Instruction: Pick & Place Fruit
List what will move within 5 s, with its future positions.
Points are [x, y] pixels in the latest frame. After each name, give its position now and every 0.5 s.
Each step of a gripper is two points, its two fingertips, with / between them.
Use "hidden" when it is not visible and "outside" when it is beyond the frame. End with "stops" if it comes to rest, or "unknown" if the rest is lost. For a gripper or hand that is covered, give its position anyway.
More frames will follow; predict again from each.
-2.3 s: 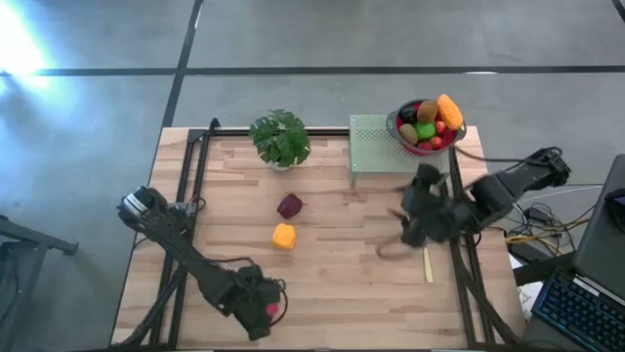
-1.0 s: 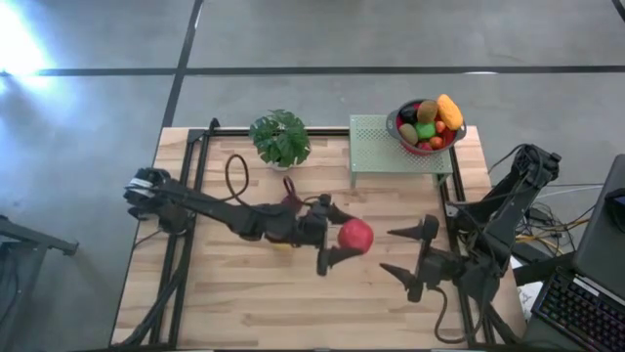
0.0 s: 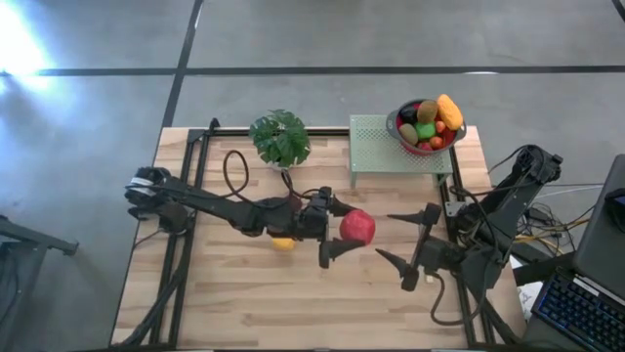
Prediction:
pinkish-red round fruit: [357, 228] [358, 227] [358, 226] [358, 229] [357, 230] [357, 226] [357, 225] [357, 223] [357, 221] [360, 216] [377, 192]
robot's left gripper: [363, 212]/[366, 241] [364, 215]/[365, 243] [364, 215]/[366, 239] [364, 214]/[366, 237] [364, 214]/[366, 237] [364, 213]/[366, 236] [364, 213]/[366, 236] [363, 212]/[366, 236] [362, 207]/[367, 226] [361, 205]/[367, 225] [362, 214]/[366, 235]
robot's right gripper: [376, 249]/[387, 217] [375, 252]/[385, 219] [375, 257]/[383, 222] [363, 247]/[372, 213] [352, 246]/[362, 215] [351, 239]/[362, 210] [351, 236]/[361, 209] [351, 236]/[361, 209] [351, 234]/[361, 208] [351, 234]/[361, 209] [367, 206]/[383, 183]

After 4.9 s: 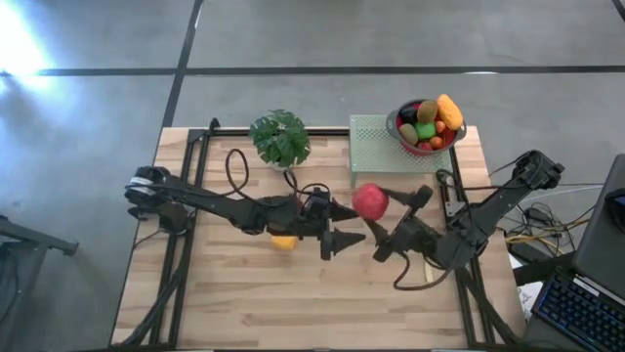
pinkish-red round fruit: [370, 201] [398, 154] [407, 119] [406, 112] hidden hidden hidden hidden hidden hidden hidden
robot's left gripper: [361, 212]/[366, 233] [361, 219]/[365, 241] [360, 219]/[365, 242] [348, 236]/[351, 267] [332, 222]/[340, 251] [333, 227]/[340, 256] stops
robot's right gripper: [362, 214]/[377, 190] [392, 157]/[416, 139] [392, 125]/[415, 106] [407, 120]/[427, 104] [428, 127]/[450, 114] [430, 133]/[452, 121] [434, 138]/[456, 125] [433, 137]/[454, 124] [431, 139]/[454, 123] stops

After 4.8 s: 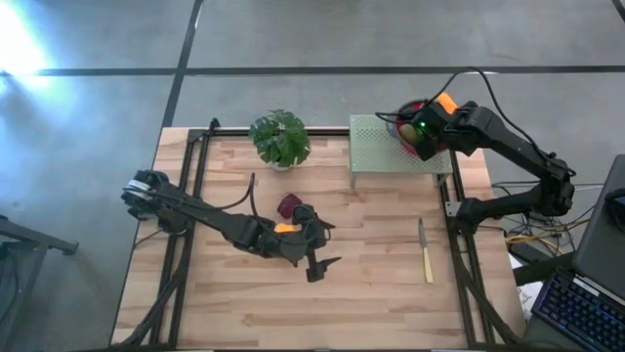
yellow bell pepper: [284, 236] [284, 236] [284, 236] hidden hidden [284, 236] [285, 236] [286, 238] [292, 242] [299, 245] [335, 238]
robot's left gripper: [335, 227]/[341, 256] [335, 226]/[341, 256] [324, 232]/[328, 261] [304, 232]/[309, 259] [284, 232]/[285, 259] [283, 224]/[283, 251] [283, 222]/[282, 247] [280, 226]/[280, 250] [283, 228]/[284, 251] [295, 235]/[297, 256] [338, 231]/[338, 249]
robot's right gripper: [430, 136]/[454, 120] [429, 127]/[455, 111] [406, 140]/[428, 121] [392, 178]/[407, 153] [390, 205]/[403, 177] [390, 208]/[402, 181] [388, 205]/[400, 178] [386, 206]/[399, 178] [386, 206]/[398, 178] [381, 214]/[391, 185] [373, 257]/[376, 225]

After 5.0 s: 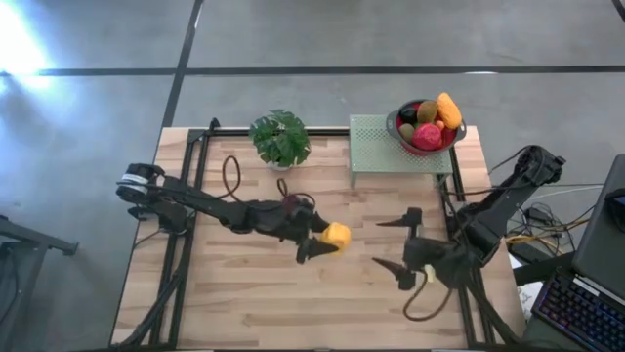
yellow bell pepper: [335, 238] [342, 229] [342, 230] [342, 232] [342, 232] [342, 231] [344, 227] [361, 191] [392, 143] [426, 114] [450, 111]
robot's left gripper: [338, 231]/[338, 249] [346, 223]/[345, 238] [347, 226]/[345, 241] [348, 229]/[344, 244] [348, 229]/[344, 244] [348, 228]/[344, 244] [347, 231]/[342, 252] [345, 231]/[342, 254] stops
robot's right gripper: [373, 257]/[376, 225] [358, 253]/[367, 224] [340, 245]/[353, 220] [336, 239]/[348, 214] [335, 235]/[347, 212] [336, 234]/[346, 214] [338, 231]/[348, 211] [351, 206]/[366, 187] [374, 145]/[392, 125] [417, 120]/[439, 108] [440, 120]/[463, 113]

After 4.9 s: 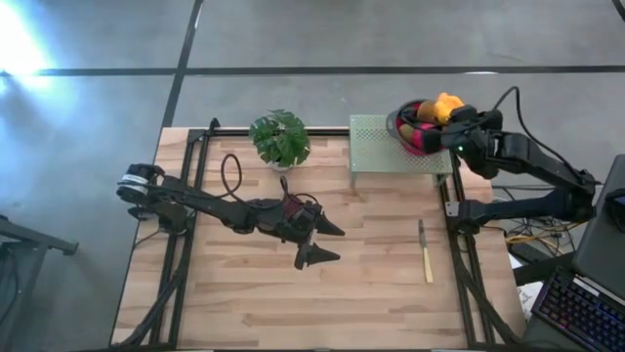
yellow bell pepper: [449, 110] [453, 116] [453, 123] [450, 127] hidden hidden [449, 128] hidden hidden [450, 128] [450, 129]
robot's left gripper: [345, 235]/[341, 258] [345, 235]/[341, 258] [344, 237]/[341, 259] [344, 237]/[341, 259] [344, 237]/[341, 259] [344, 237]/[341, 259] [344, 237]/[341, 259] [344, 237]/[341, 259] [342, 241]/[337, 265] [299, 197]/[311, 221] [277, 194]/[293, 213]
robot's right gripper: [436, 118]/[459, 111] [447, 124]/[472, 120] [446, 128]/[471, 125] [442, 134]/[465, 131] [440, 133]/[465, 131] [440, 131]/[466, 127] [437, 129]/[465, 124] [439, 121]/[468, 116] [417, 127]/[441, 115] [385, 148]/[401, 126] [372, 159]/[383, 133]

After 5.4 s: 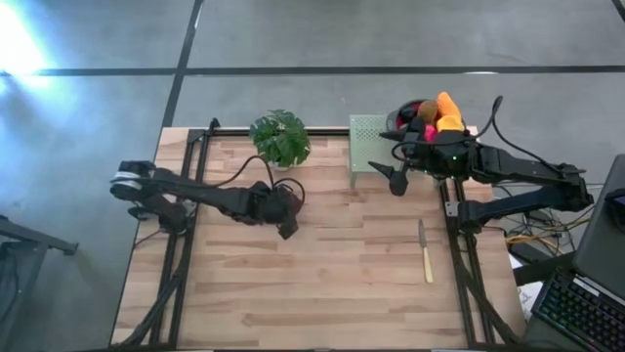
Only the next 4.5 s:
dark purple round fruit: [290, 206] hidden hidden hidden [315, 202] [339, 195] [353, 182] [361, 174] stops
robot's left gripper: [277, 198]/[293, 217] [278, 197]/[293, 215] [282, 201]/[296, 217] [283, 204]/[294, 217] [305, 199]/[314, 214] [342, 200]/[343, 219] [352, 168]/[355, 191] [361, 163]/[364, 187] stops
robot's right gripper: [369, 163]/[379, 137] [368, 163]/[378, 137] [365, 163]/[375, 138] [364, 163]/[375, 138] [363, 173]/[369, 148] [363, 188]/[367, 160] [363, 189]/[367, 160] [355, 191]/[358, 162] [355, 185]/[359, 158] [356, 181]/[360, 160]

